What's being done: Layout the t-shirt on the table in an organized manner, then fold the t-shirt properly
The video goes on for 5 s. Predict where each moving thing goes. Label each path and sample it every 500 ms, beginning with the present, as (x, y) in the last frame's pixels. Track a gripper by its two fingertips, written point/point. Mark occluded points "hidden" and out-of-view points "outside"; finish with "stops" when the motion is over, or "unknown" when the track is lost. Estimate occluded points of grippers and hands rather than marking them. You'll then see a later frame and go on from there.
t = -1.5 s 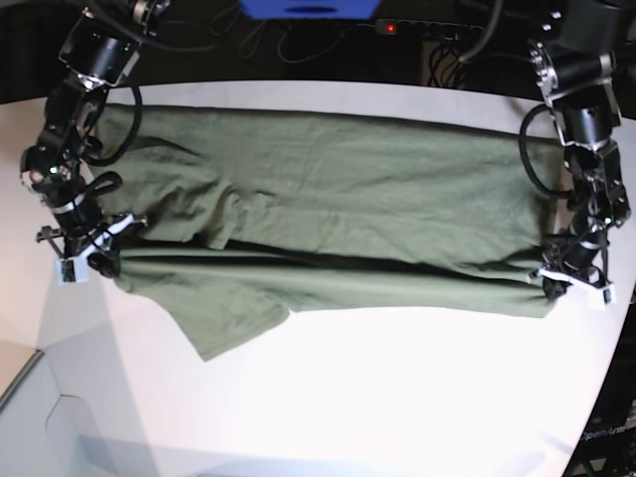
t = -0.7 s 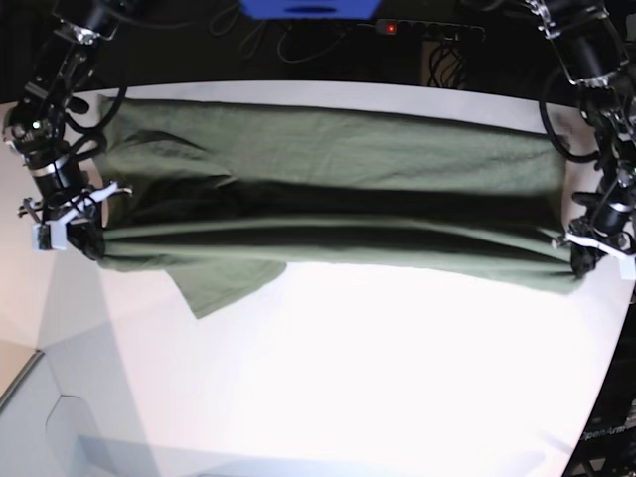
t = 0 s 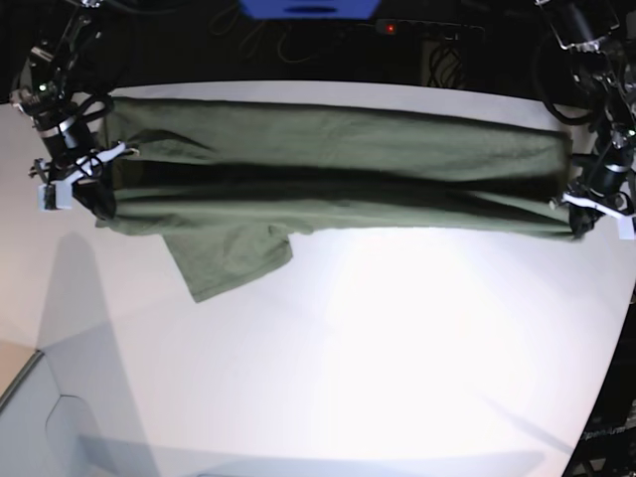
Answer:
green t-shirt: (324, 175) (323, 175) (322, 176) (321, 176) (321, 176) (321, 176) (321, 176) (321, 176) (324, 173) (329, 167) (333, 162)
robot's left gripper: (577, 235)/(576, 235) (574, 220)/(573, 221) (561, 198)/(560, 199) (561, 200)/(560, 200) (558, 200)/(541, 204) (558, 199)/(541, 203) (558, 199)/(541, 204) (559, 199)/(542, 203) (559, 199)/(542, 203) (559, 199)/(541, 203) (554, 200)/(537, 204)
robot's right gripper: (110, 218)/(107, 218) (118, 197)/(116, 197) (126, 181)/(124, 181) (90, 199)/(68, 199) (180, 263)/(158, 268) (212, 275)/(192, 280) (205, 279)/(186, 283) (207, 276)/(188, 279) (219, 256)/(218, 257) (190, 279)/(188, 280) (148, 188)/(146, 189)

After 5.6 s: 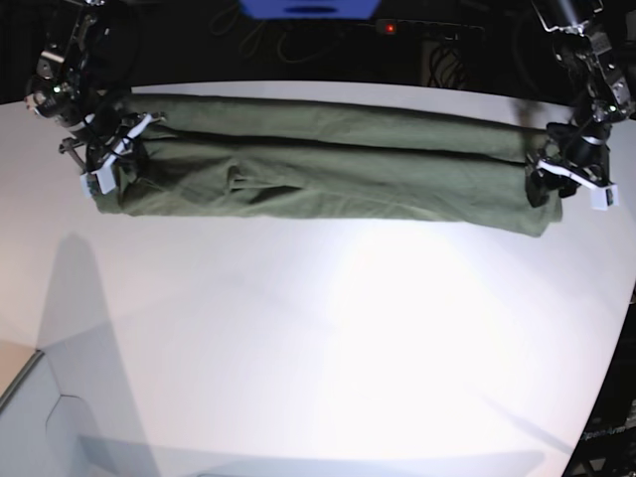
green t-shirt: (330, 162) (330, 162) (332, 164) (329, 167) (319, 174) (309, 180) (300, 184) (294, 184) stops
robot's left gripper: (558, 200)/(533, 207) (576, 191)/(551, 202) (568, 192)/(542, 201) (552, 197)/(550, 198) (565, 239)/(562, 240) (462, 247)/(458, 247) (352, 223)/(348, 221) (334, 217)/(331, 216) (311, 210)/(307, 208) (320, 218)/(297, 205) (332, 240)/(307, 226)
robot's right gripper: (145, 168)/(144, 168) (145, 170)/(144, 170) (152, 171)/(150, 172) (151, 175)/(150, 176) (154, 175)/(153, 176) (185, 197)/(183, 197) (183, 196)/(181, 196) (183, 194)/(181, 195) (183, 194)/(182, 194) (183, 195)/(181, 195) (193, 195)/(167, 204)

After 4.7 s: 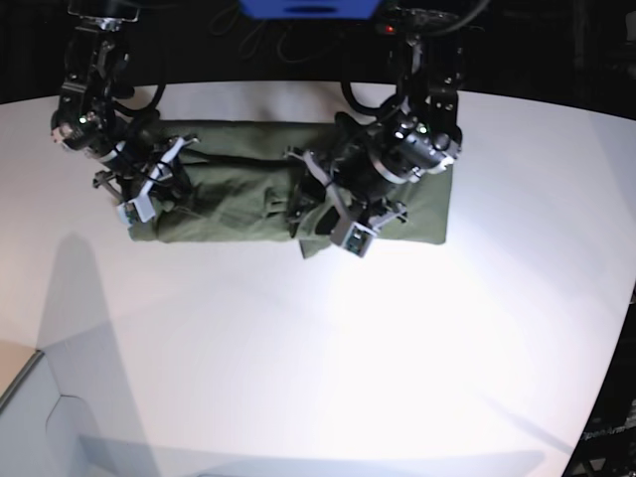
green t-shirt: (290, 184) (290, 184) (290, 184) (289, 185) (289, 185) (289, 185) (284, 191) (297, 192) (327, 191) (358, 191) (373, 189)
robot's left gripper: (314, 228)/(290, 214) (389, 227)/(366, 220) (436, 220)/(414, 216) (435, 220)/(413, 215) (435, 219)/(412, 215) (435, 218)/(413, 214) (480, 222)/(467, 221) (456, 194)/(455, 194) stops
robot's right gripper: (188, 194)/(176, 198) (189, 211)/(161, 222) (152, 203)/(119, 207) (152, 196)/(120, 198) (164, 194)/(131, 196) (155, 194)/(151, 194) (136, 225)/(132, 226) (172, 223)/(167, 224) (293, 189)/(289, 192) (375, 204)/(371, 208) (433, 200)/(430, 205)

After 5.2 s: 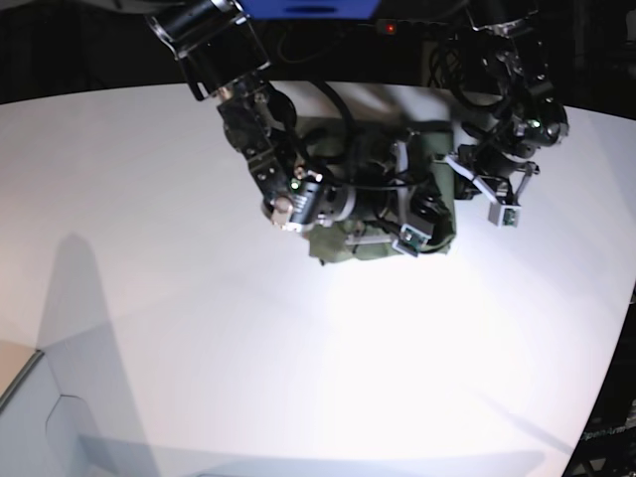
green t-shirt: (379, 189) (385, 186) (389, 183) (388, 183) (387, 184) (386, 185) (386, 185) (377, 185) (332, 187) (321, 197) (294, 213)
robot's left gripper: (457, 193)/(456, 193) (458, 190)/(457, 190) (503, 168)/(503, 168) (539, 168)/(539, 168) (539, 160)/(538, 160) (536, 169)/(513, 166) (488, 182)/(446, 178) (448, 199)/(415, 203) (386, 199)/(363, 196) (365, 218)/(359, 216) (315, 259)/(312, 251)
robot's right gripper: (437, 200)/(435, 204) (458, 178)/(445, 203) (426, 218)/(401, 247) (410, 214)/(404, 221) (388, 231)/(381, 236) (370, 263)/(363, 269) (311, 238)/(281, 258) (295, 211)/(266, 232) (278, 217)/(247, 239) (207, 231)/(174, 246) (166, 212)/(133, 223)

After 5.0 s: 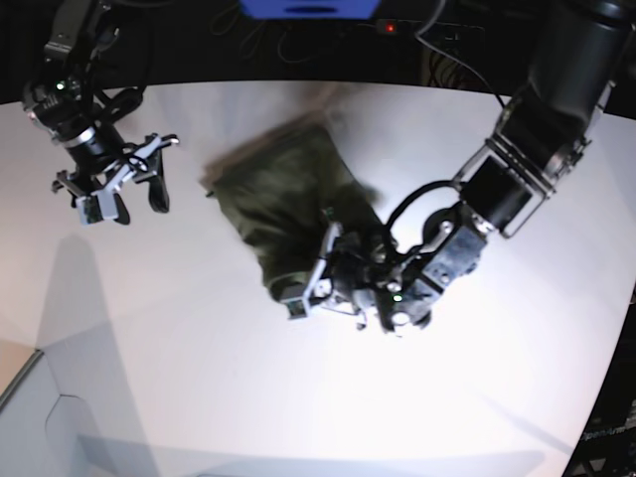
green t-shirt: (294, 213) (272, 208) (275, 214) (275, 215) stops
robot's left gripper: (315, 259)/(312, 251) (265, 256)/(267, 247) (262, 292)/(269, 239) (271, 379)/(256, 322) (519, 365)/(486, 341) (628, 230)/(607, 224) outside outside outside (625, 71)/(624, 71) (539, 53)/(539, 53)
robot's right gripper: (166, 212)/(133, 223) (107, 197)/(74, 201) (105, 198)/(72, 201) (125, 197)/(92, 201) (230, 206)/(230, 206) (264, 170)/(263, 170) (256, 165)/(255, 166) (221, 200)/(221, 200) (191, 184)/(191, 184) (102, 142)/(102, 142) (111, 52)/(111, 52)

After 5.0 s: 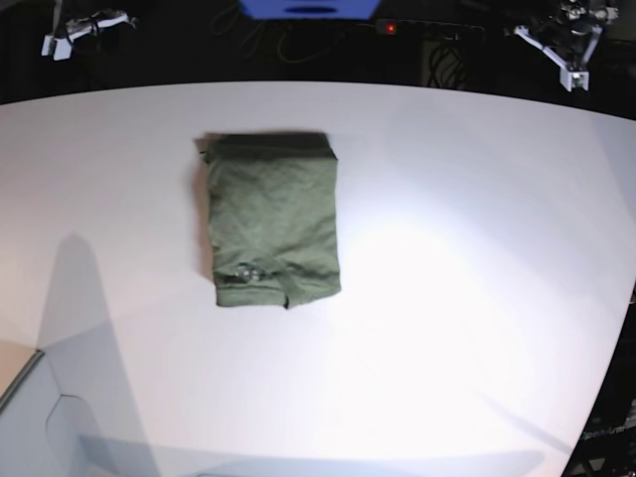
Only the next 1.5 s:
robot's left gripper: (539, 53)/(539, 53) (446, 31)/(446, 31) (409, 21)/(409, 21) (426, 33)/(426, 33)
robot's right gripper: (111, 52)/(111, 52) (163, 30)/(163, 30) outside outside

